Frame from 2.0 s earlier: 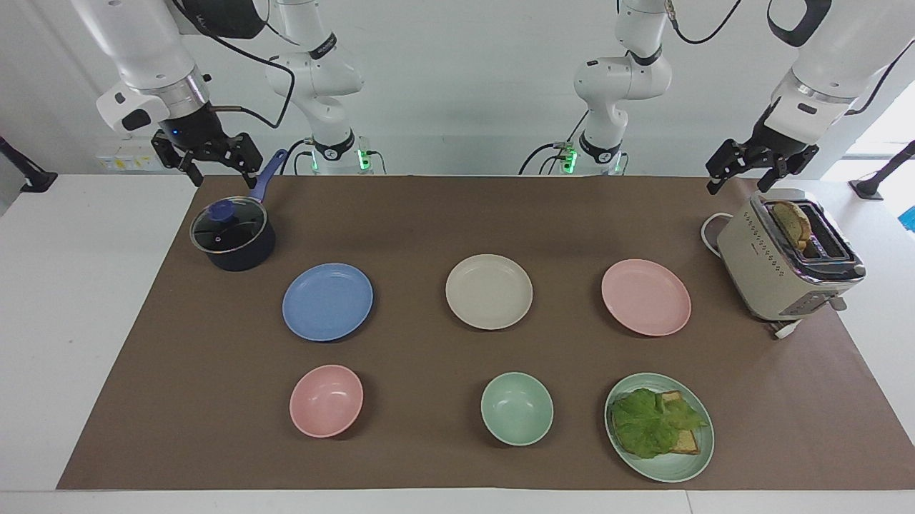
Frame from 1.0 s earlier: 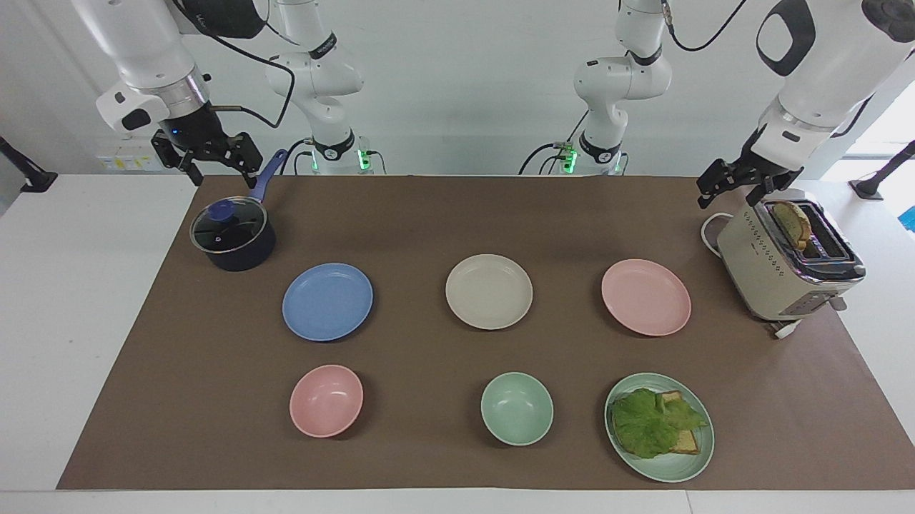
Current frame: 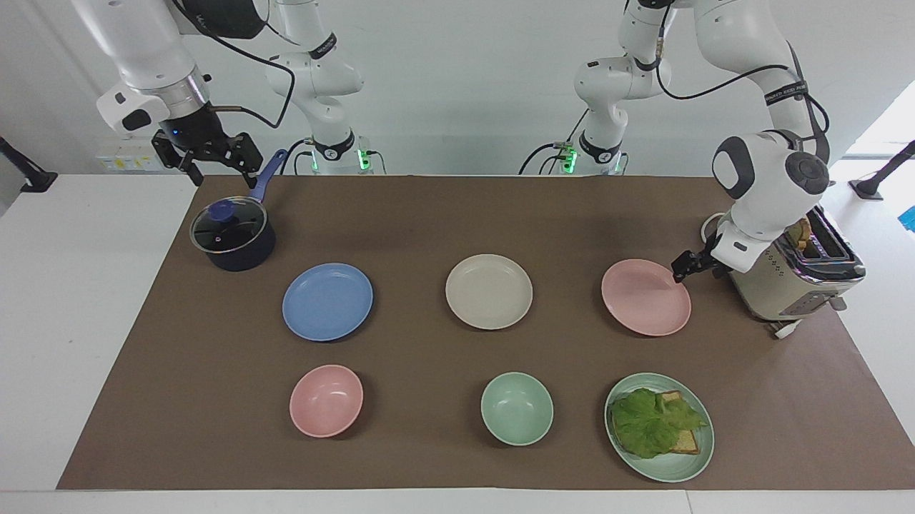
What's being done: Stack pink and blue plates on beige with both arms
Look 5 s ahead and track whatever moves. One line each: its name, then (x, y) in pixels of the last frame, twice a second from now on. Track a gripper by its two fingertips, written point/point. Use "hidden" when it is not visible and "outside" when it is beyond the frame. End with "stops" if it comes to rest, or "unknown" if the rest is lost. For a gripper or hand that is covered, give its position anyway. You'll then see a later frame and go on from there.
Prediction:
pink plate: (646, 297) (646, 297) (646, 297) (646, 295) (644, 284) (623, 268) (566, 268) (536, 272) (493, 278) (490, 280) (490, 290)
robot's left gripper: (678, 280)/(715, 275) (668, 290)/(704, 286) (675, 290)/(693, 288) (683, 289)/(685, 289) (684, 279)/(685, 279) (673, 259)/(675, 259) (603, 262)/(605, 262) (547, 269)/(549, 269) (532, 269)/(534, 269) (529, 270)/(534, 270) (519, 270)/(552, 269)

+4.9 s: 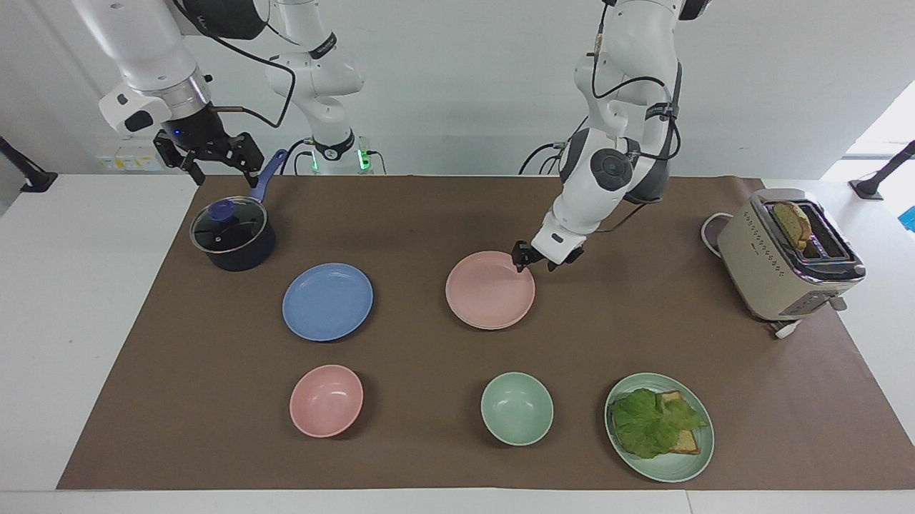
blue plate: (327, 301) (327, 301) (327, 301) (327, 301) (327, 301) (327, 301) (328, 298) (329, 293) (375, 276) (433, 270) (487, 281)
robot's left gripper: (520, 270)/(548, 269) (563, 284)/(599, 281) (648, 287)/(686, 286) (683, 254)/(727, 253) (699, 220)/(746, 219) (701, 212)/(749, 211) stops
robot's right gripper: (202, 182)/(253, 184) (203, 190)/(252, 192) (222, 233)/(269, 234) (245, 286)/(287, 287) (259, 305)/(297, 304) (272, 308)/(298, 307) (284, 308)/(287, 307) (276, 281)/(278, 280) (307, 267)/(309, 266) (386, 270)/(388, 270) (442, 281)/(444, 281)

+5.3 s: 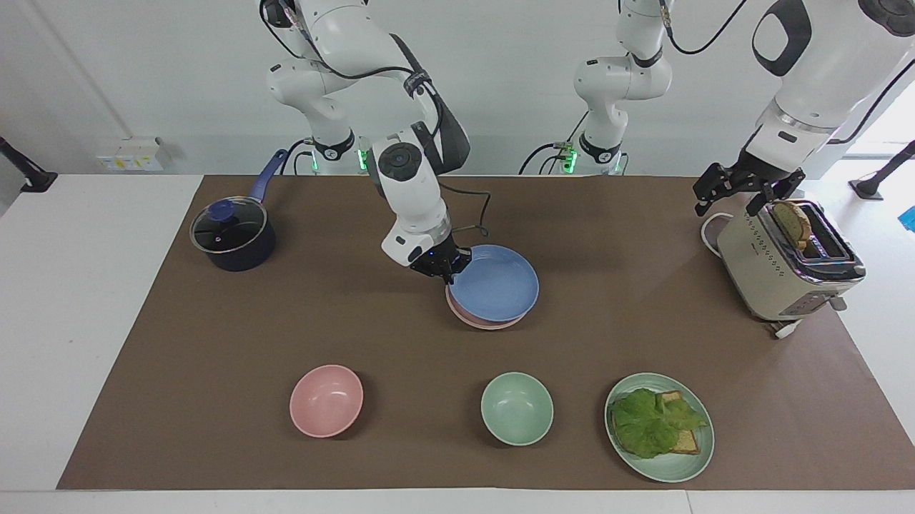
robot's right gripper: (448, 282)/(450, 282) (445, 285)/(447, 285) (444, 286)/(446, 286) (441, 288)/(449, 287) (412, 295)/(450, 292) (338, 286)/(382, 287) (275, 250)/(321, 254) (224, 226)/(270, 229) (187, 193)/(237, 199) (187, 174)/(239, 178) (195, 176)/(247, 180)

